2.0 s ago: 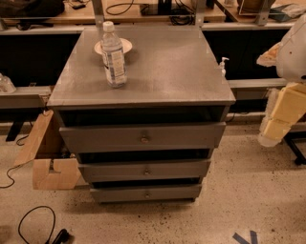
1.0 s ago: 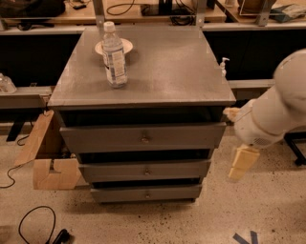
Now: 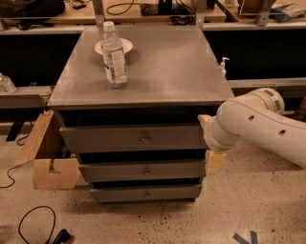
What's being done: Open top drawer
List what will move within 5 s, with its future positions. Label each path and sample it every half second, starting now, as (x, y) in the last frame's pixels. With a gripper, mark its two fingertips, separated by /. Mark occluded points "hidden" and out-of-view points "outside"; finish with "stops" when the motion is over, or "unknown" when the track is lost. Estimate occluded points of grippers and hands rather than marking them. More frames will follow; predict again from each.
gray drawer with round knob: (143, 130) (143, 130) (143, 130) (143, 130) (143, 133) (143, 136) (142, 140) (142, 143) (143, 147) (143, 150) (143, 153)
robot gripper with yellow fingers: (210, 175)/(209, 163) (206, 171)/(204, 158) (203, 165)/(201, 152) (199, 155)/(198, 145) (198, 148)/(197, 141) (198, 146)/(198, 139) (200, 151)/(199, 145) (202, 157)/(201, 151) (205, 166)/(204, 159) (208, 175)/(207, 168) (212, 184)/(211, 176)

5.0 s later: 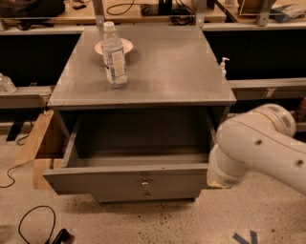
gray drawer with round knob: (143, 153) (143, 154) (143, 155) (143, 155) (143, 155) (143, 155) (143, 155) (143, 155) (143, 155) (143, 158) (143, 161)
robot gripper with yellow fingers: (212, 184)/(211, 176) (216, 200)/(214, 191) (218, 200)/(216, 191) (217, 187)/(215, 179) (214, 166)/(212, 158) (203, 154)/(202, 149) (196, 151)/(195, 147) (193, 154)/(193, 152) (194, 162)/(194, 159) (195, 168)/(195, 165) (196, 174)/(196, 171)

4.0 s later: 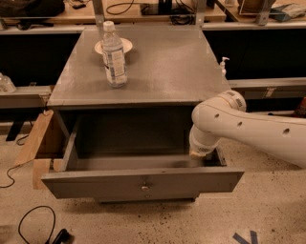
gray drawer with round knob: (143, 155) (143, 158) (143, 161) (142, 164) (143, 174) (143, 180) stops
robot gripper with yellow fingers: (194, 162)/(194, 159) (195, 168)/(195, 165) (196, 174)/(196, 171) (196, 181)/(196, 178) (195, 197)/(195, 194) (196, 215)/(195, 212) (197, 225)/(197, 222) stops

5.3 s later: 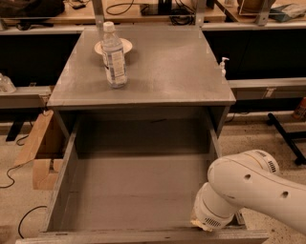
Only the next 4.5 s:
robot gripper with yellow fingers: (197, 225)/(197, 223) (197, 225)/(197, 223) (195, 225)/(194, 222) (192, 225)/(191, 222) (195, 215)/(194, 212) (201, 199)/(199, 196) (207, 184)/(205, 181) (228, 159)/(226, 156) (251, 146)/(249, 142) (249, 146)/(248, 142)

